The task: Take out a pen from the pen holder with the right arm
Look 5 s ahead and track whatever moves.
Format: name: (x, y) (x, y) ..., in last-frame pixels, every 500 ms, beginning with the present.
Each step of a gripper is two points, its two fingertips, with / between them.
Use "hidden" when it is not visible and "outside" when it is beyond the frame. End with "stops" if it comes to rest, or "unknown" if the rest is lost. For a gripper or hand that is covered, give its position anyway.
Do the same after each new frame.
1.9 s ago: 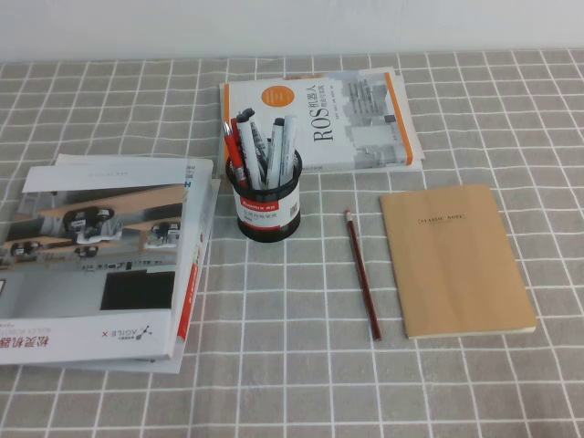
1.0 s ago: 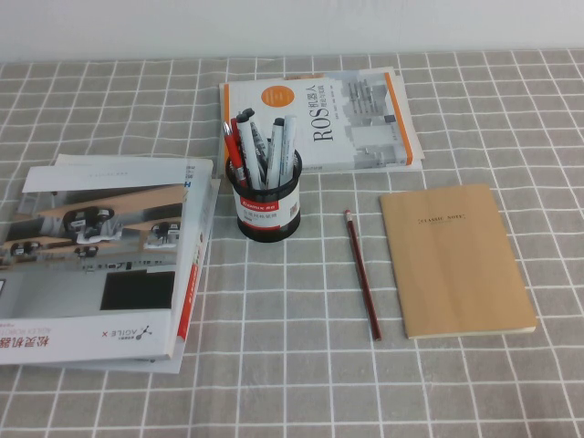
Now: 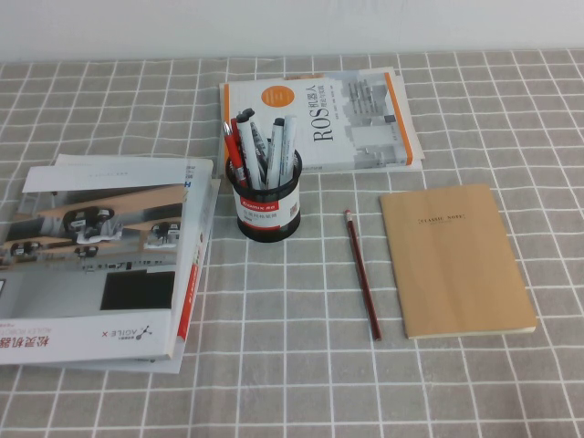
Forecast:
black robot gripper: outside outside outside outside (518, 264)/(520, 251) (377, 244)/(376, 231) (301, 170)/(306, 152) (285, 156)/(295, 125) (268, 171)/(280, 130) (259, 167)/(270, 124) (259, 167)/(271, 124)

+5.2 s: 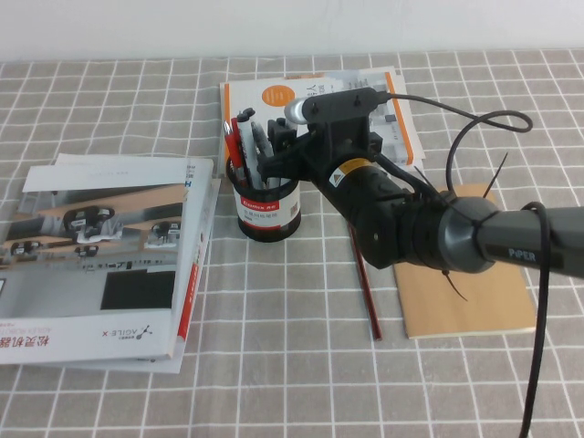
white marker pen: (286, 169) (286, 169) (286, 168) (286, 167) (286, 166) (287, 155) (311, 164) (342, 180) (343, 232) (337, 271) (331, 277)
black robot gripper: (261, 169)/(273, 128) (256, 168)/(271, 128) (255, 164)/(271, 124) (254, 160)/(272, 121) (254, 160)/(275, 123) (252, 147)/(273, 109) (268, 131)/(285, 100) (290, 115)/(301, 94) (290, 160)/(300, 146) (302, 196)/(311, 186) (340, 197)/(346, 187)

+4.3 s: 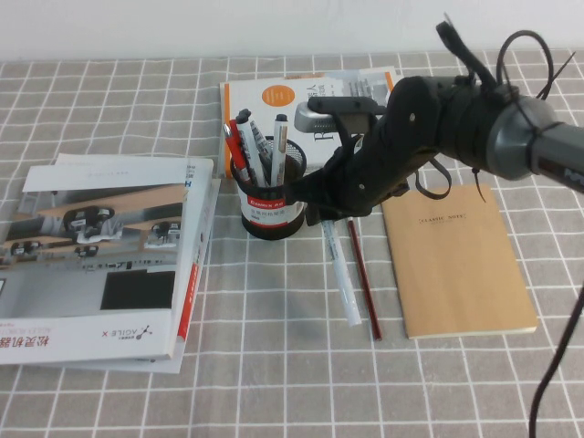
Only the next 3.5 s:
white marker pen: (339, 268) (334, 275) (328, 281) (322, 287) stops
black robot gripper: (287, 195)/(297, 186) (325, 197)/(332, 186) (363, 198)/(366, 187) (401, 200)/(401, 187) (482, 279)/(481, 266) (562, 358)/(561, 345) outside outside

